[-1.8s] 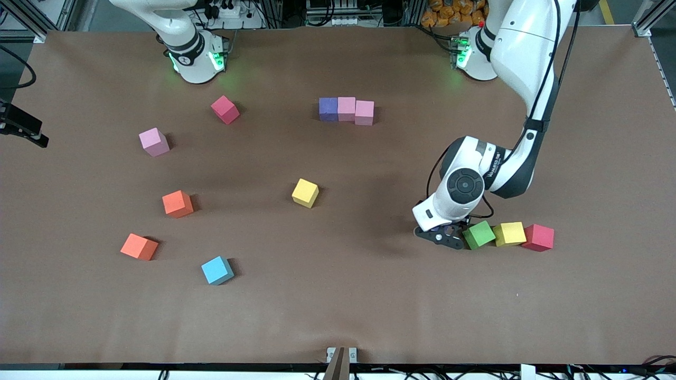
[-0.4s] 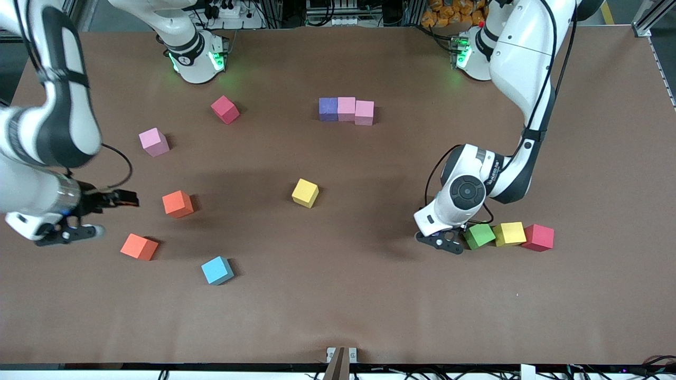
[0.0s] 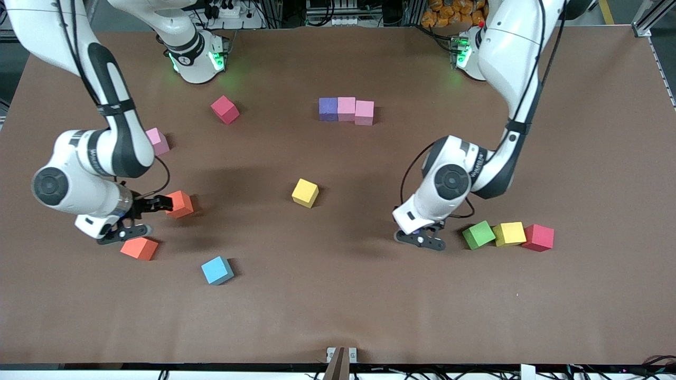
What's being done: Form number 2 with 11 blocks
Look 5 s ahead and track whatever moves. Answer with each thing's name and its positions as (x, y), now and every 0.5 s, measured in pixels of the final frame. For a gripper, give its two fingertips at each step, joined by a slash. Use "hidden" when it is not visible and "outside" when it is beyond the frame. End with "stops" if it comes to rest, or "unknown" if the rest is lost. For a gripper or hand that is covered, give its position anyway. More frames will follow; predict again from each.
orange block: (177, 204) (177, 204) (178, 204) (178, 205) (190, 205) (205, 205) (220, 206) (225, 206) stops
robot's left gripper: (403, 225)/(420, 229) (375, 207)/(391, 208) (363, 178)/(379, 178) (358, 163)/(373, 164) (353, 150)/(368, 151) (360, 145)/(375, 143) (357, 138)/(372, 136) (357, 131)/(372, 129) (358, 131)/(373, 129) (355, 126)/(370, 125) (354, 126)/(376, 124)
robot's right gripper: (139, 216)/(169, 208) (157, 214)/(184, 205) (160, 212)/(187, 203) (164, 212)/(189, 203) (168, 212)/(184, 205) (180, 220)/(195, 211) (209, 214)/(225, 206) (218, 212)/(234, 204) stops

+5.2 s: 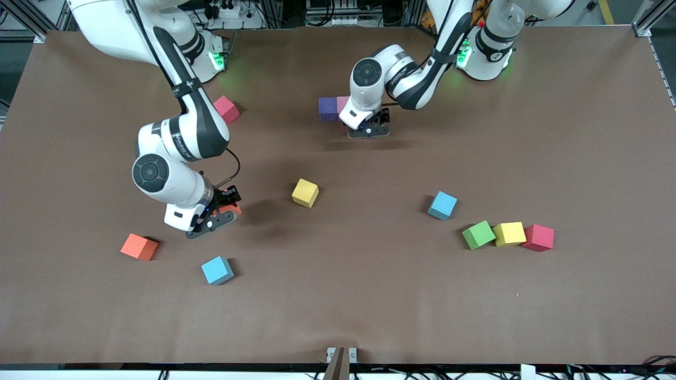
orange block: (226, 206) (240, 203) (260, 197) (307, 183) (342, 164) hidden hidden hidden hidden hidden hidden
robot's left gripper: (353, 127)/(378, 124) (347, 131)/(373, 129) (355, 145)/(383, 141) (401, 185)/(429, 180) (439, 199)/(464, 189) (446, 202)/(466, 183) (448, 205)/(465, 184) (444, 208)/(460, 186) (441, 214)/(456, 192) (438, 214)/(452, 192) (436, 213)/(450, 191)
robot's right gripper: (218, 212)/(234, 204) (231, 209)/(247, 203) (251, 202)/(268, 196) (302, 183)/(318, 178) (333, 163)/(348, 160) (353, 150)/(368, 147) (358, 148)/(373, 145) stops

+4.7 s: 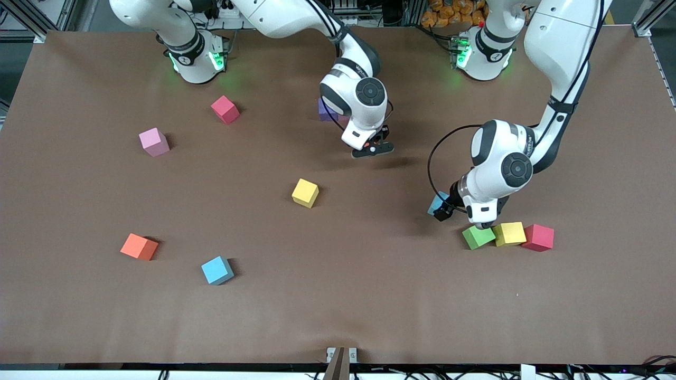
light blue block: (443, 206) (443, 206) (441, 207) (433, 209) (404, 194) (375, 179) (357, 166) (343, 154) (337, 144) stops
yellow block: (305, 192) (305, 192) (305, 192) (305, 192) (305, 192) (305, 192) (305, 193) (307, 194) (286, 207) (257, 215) (242, 218)
robot's left gripper: (437, 213)/(451, 192) (436, 213)/(450, 191) (435, 212)/(445, 197) (432, 217)/(441, 204) (403, 209)/(409, 194) (372, 188)/(375, 172) (355, 172)/(354, 155) (343, 160)/(339, 144) (337, 149)/(333, 134) stops
robot's right gripper: (357, 145)/(372, 142) (354, 146)/(374, 142) (354, 147)/(380, 142) (341, 163)/(369, 161) (304, 184)/(331, 191) (292, 190)/(319, 199) (288, 193)/(314, 202) (297, 194)/(312, 200) (275, 206)/(290, 214) (230, 221)/(240, 232) (235, 216)/(244, 229)

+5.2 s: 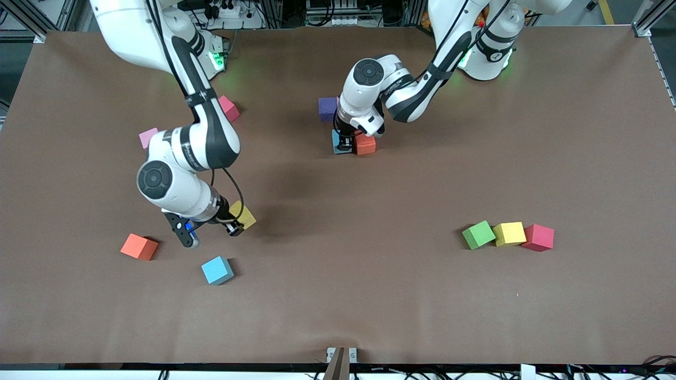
yellow block: (242, 216) (249, 210) (257, 205) (257, 205) (258, 204) (263, 200) (269, 195) stops
robot's right gripper: (231, 214)/(240, 227) (238, 208)/(248, 220) (246, 205)/(257, 216) (246, 205)/(257, 216) (246, 205)/(257, 216) (260, 198)/(272, 208) (262, 193)/(274, 203) stops

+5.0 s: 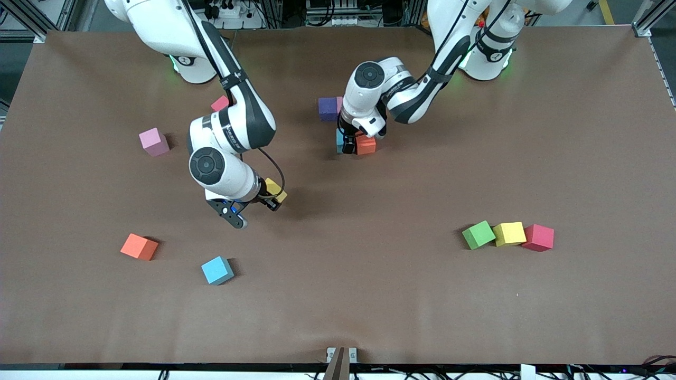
yellow block: (272, 192) (274, 191) (267, 193) (253, 195) (261, 188) (279, 174) (296, 160) (308, 151) (315, 148) (322, 144) (325, 142)
robot's left gripper: (345, 150)/(345, 127) (343, 150)/(343, 127) (340, 149)/(341, 126) (348, 158)/(348, 134) (371, 185)/(373, 159) (395, 202)/(406, 176) (415, 204)/(438, 186) (441, 209)/(469, 198) (451, 213)/(477, 202) (458, 218)/(485, 211) (462, 221)/(490, 217)
robot's right gripper: (263, 192)/(274, 202) (266, 190)/(278, 201) (252, 195)/(264, 205) (243, 194)/(255, 204) (246, 192)/(258, 202) (268, 169)/(279, 181) (285, 159)/(293, 171) (304, 144)/(310, 157) (313, 139)/(316, 153) (317, 139)/(319, 153) (320, 138)/(322, 151)

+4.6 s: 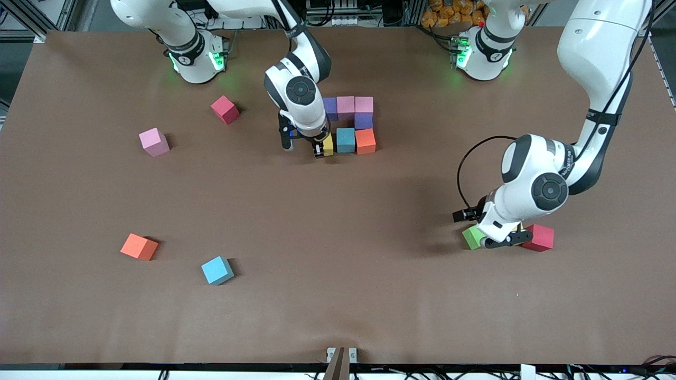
green block: (478, 234) (478, 234) (478, 234) (478, 234) (478, 234) (478, 234) (478, 234) (478, 234) (458, 235) (400, 223) hidden
robot's left gripper: (458, 219)/(486, 213) (462, 221)/(491, 218) (463, 221)/(492, 218) (468, 230)/(496, 224) (470, 231)/(497, 223) (471, 235)/(498, 227) (471, 238)/(496, 230) (470, 237)/(487, 232) (447, 235)/(464, 233) (390, 218)/(408, 216) (354, 194)/(371, 190)
robot's right gripper: (318, 139)/(320, 153) (321, 137)/(323, 151) (322, 137)/(324, 150) (320, 130)/(323, 152) (319, 126)/(322, 150) (315, 129)/(320, 153) (302, 148)/(309, 172) (276, 169)/(287, 195) (249, 189)/(265, 213) (225, 203)/(248, 220) (207, 214)/(236, 221)

